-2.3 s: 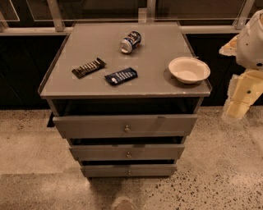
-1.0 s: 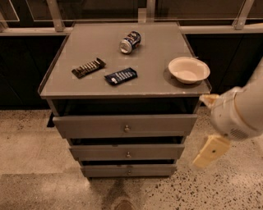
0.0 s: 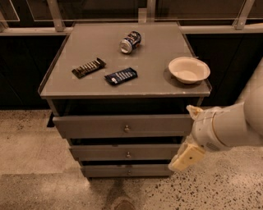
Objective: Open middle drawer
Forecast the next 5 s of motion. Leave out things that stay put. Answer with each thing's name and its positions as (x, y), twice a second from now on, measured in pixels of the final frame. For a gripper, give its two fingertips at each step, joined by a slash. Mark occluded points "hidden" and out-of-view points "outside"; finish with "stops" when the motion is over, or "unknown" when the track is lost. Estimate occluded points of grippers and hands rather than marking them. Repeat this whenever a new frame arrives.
robot gripper: (187, 107)/(171, 168) (182, 135)/(162, 191) (176, 153)/(155, 203) (175, 153)/(154, 202) (173, 153)/(151, 200) (166, 149)/(144, 193) (161, 151)/(143, 186) (153, 160)/(145, 175) (150, 166)/(149, 169) (149, 162)/(148, 165) (151, 160)/(150, 162)

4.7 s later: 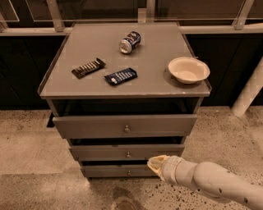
robot gripper: (149, 161)/(148, 164) (152, 159)/(151, 162) (152, 157)/(151, 160) (152, 154)/(151, 157) (151, 149)/(150, 152) (151, 142)/(150, 145) (152, 138)/(150, 140) (151, 137)/(150, 139) (151, 137)/(150, 139) (151, 138)/(150, 140) (151, 140)/(150, 142)

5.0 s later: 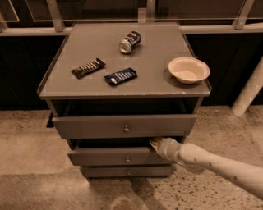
gray middle drawer with knob: (126, 150) (126, 151) (126, 153) (126, 154) (126, 154) (126, 154) (126, 154) (126, 154) (126, 154) (126, 156) (126, 160)
robot gripper: (151, 140)/(150, 142) (151, 143)/(150, 145) (151, 149)/(150, 151) (150, 153)/(150, 155) (150, 151)/(150, 153) (151, 149)/(150, 152) (150, 149)/(149, 151) (147, 148)/(146, 150) (146, 146)/(145, 149) (146, 149)/(145, 152) (147, 153)/(147, 156)

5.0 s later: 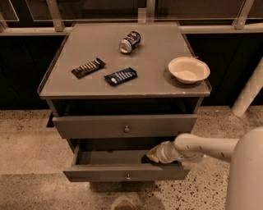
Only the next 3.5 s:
gray middle drawer with knob: (126, 160) (126, 162) (127, 163) (127, 166) stops
robot gripper: (147, 153)/(147, 156) (148, 158)/(148, 160) (151, 162)/(150, 164) (154, 162)/(154, 164) (161, 156)/(160, 158) (161, 157)/(160, 159) (160, 157)/(159, 160) (165, 151)/(155, 167)

